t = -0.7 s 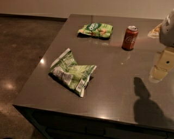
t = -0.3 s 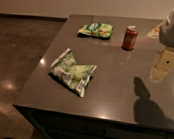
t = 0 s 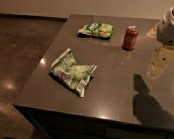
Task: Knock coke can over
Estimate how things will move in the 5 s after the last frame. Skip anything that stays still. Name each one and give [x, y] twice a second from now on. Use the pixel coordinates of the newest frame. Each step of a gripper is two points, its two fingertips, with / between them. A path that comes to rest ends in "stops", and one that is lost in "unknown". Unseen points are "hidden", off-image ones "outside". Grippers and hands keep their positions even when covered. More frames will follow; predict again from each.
red coke can: [130, 38] [130, 38] [130, 38] [130, 38] [130, 38] [130, 38] [130, 38] [129, 38] [127, 37] [125, 36] [124, 40]
robot gripper: [151, 77]/[148, 34] [141, 67]/[149, 32] [134, 60]/[146, 31] [128, 54]/[142, 30] [124, 49]/[137, 31] [121, 45]/[133, 30] [120, 42]/[130, 29] [120, 39]/[128, 31] [121, 38]/[126, 31] [120, 37]/[125, 31] [119, 42]/[123, 35]

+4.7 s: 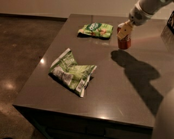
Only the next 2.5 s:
red coke can: [124, 36] [123, 42] [122, 48] [119, 52] [112, 52] [108, 52]
robot gripper: [119, 37]/[124, 31] [118, 44]/[122, 37] [117, 51]/[120, 44] [116, 56]/[118, 49] [114, 58]/[116, 50] [113, 59]/[114, 51]

